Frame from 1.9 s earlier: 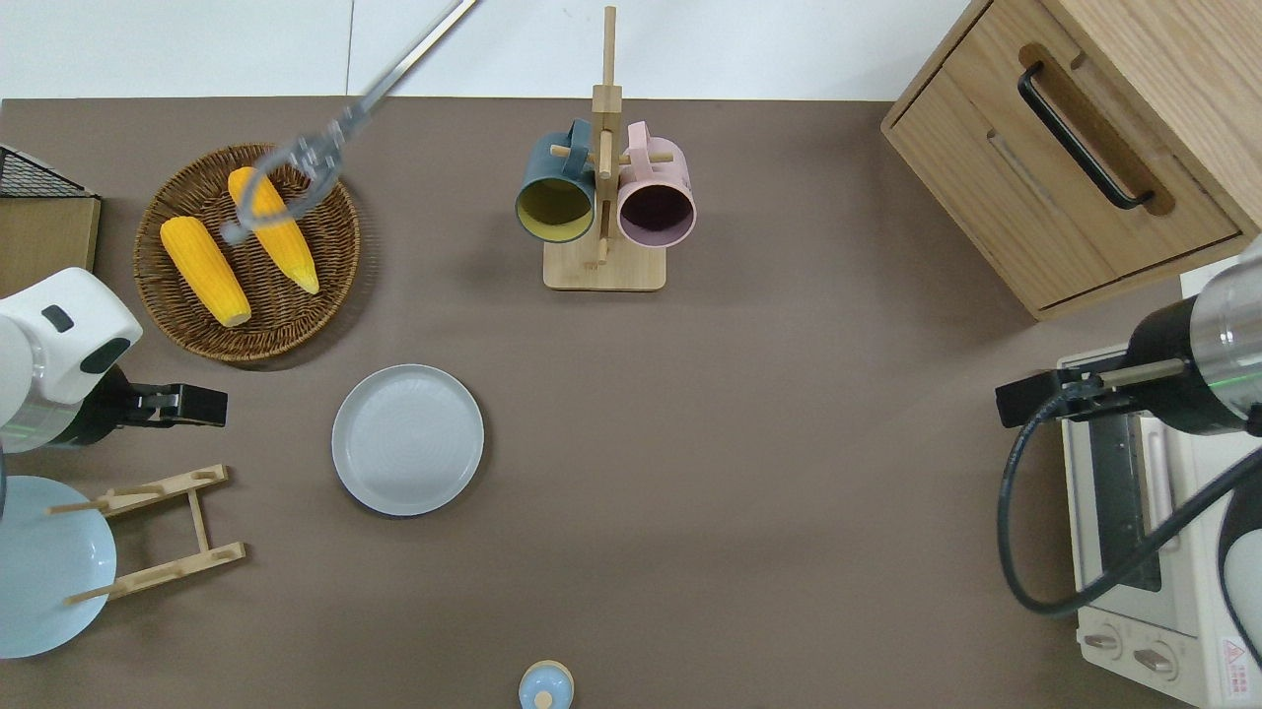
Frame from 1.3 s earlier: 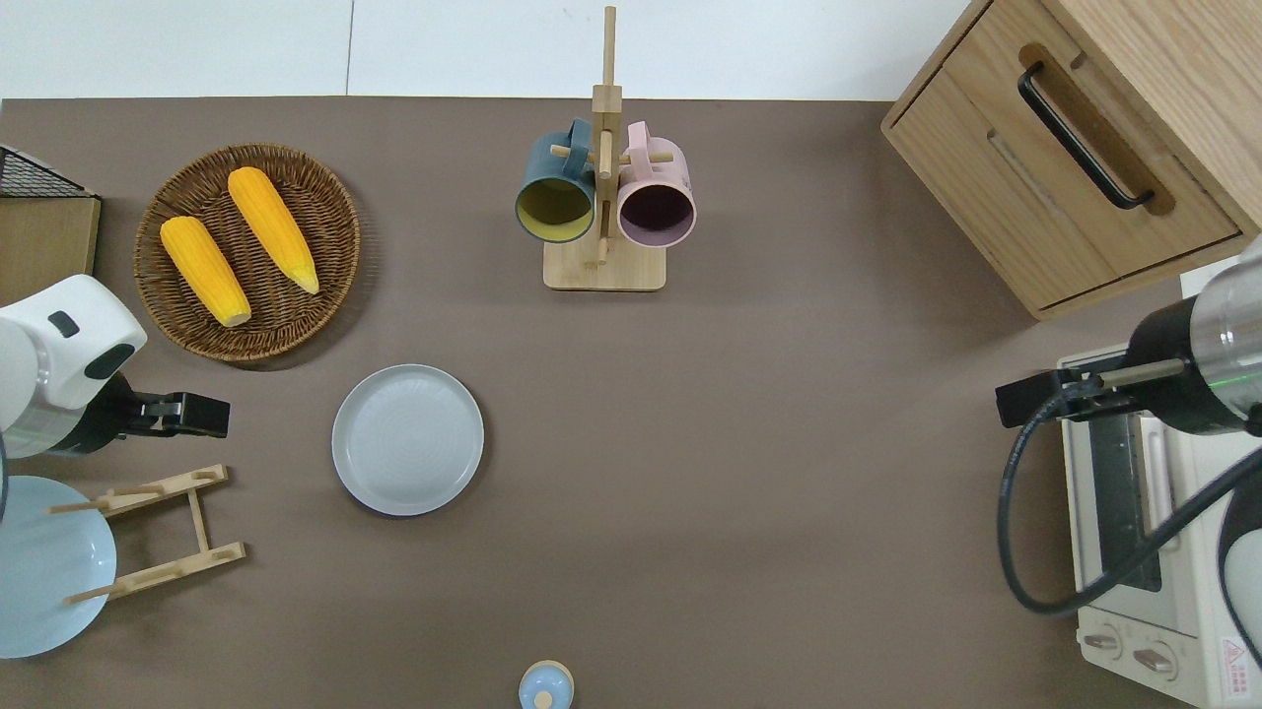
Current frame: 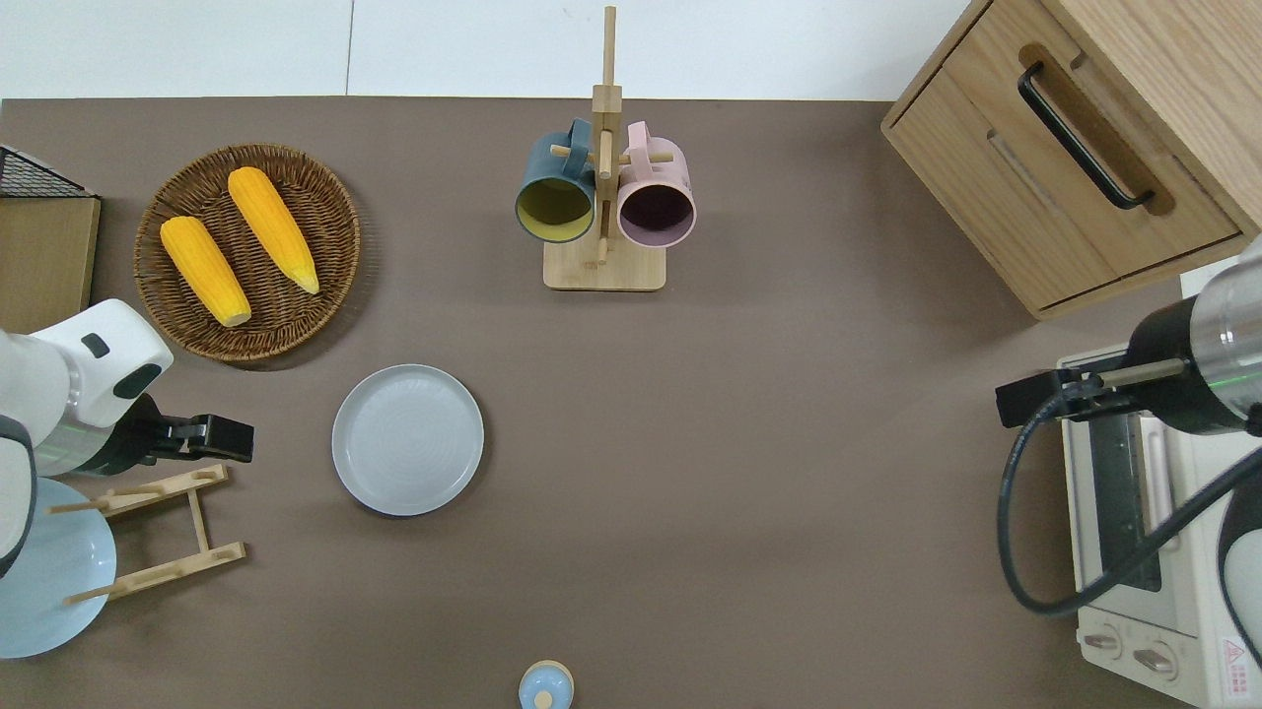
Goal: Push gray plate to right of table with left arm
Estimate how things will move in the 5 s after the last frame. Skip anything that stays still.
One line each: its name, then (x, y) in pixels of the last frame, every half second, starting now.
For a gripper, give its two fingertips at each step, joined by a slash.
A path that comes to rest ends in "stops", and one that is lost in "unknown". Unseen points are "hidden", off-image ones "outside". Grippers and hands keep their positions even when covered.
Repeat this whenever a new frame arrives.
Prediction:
gray plate: (408, 439) (408, 439) (408, 439) (408, 439) (408, 439) (408, 439) (412, 435) (421, 432) (476, 431) (536, 441) (601, 452)
left gripper: (254, 431)/(250, 457) (290, 441)/(288, 462) (326, 450)/(326, 468) (353, 441)/(353, 458) (378, 429)/(378, 445) (367, 420)/(367, 439) (369, 420)/(369, 439) (378, 420)/(378, 439) (434, 423)/(435, 442) (499, 437)/(502, 455) (568, 451)/(574, 466)

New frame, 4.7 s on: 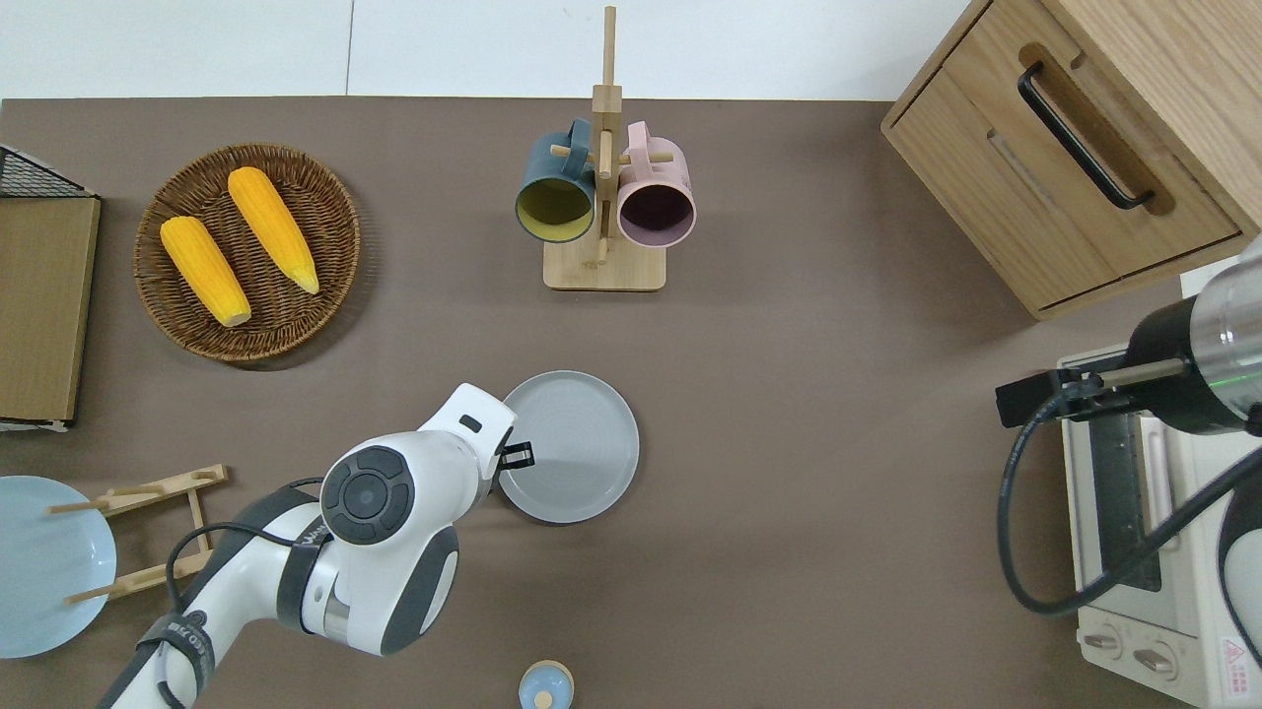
gray plate: (564, 447) (634, 457) (704, 467) (771, 478) (801, 492) (812, 488) stops
left gripper: (530, 445)/(534, 463) (601, 456)/(610, 469) (672, 467)/(685, 475) (740, 478)/(758, 482) (773, 493)/(793, 497) (784, 485)/(805, 489) (781, 467)/(802, 471) (764, 427)/(786, 433) (649, 351)/(664, 371) (530, 322)/(537, 355) (404, 329)/(405, 360)

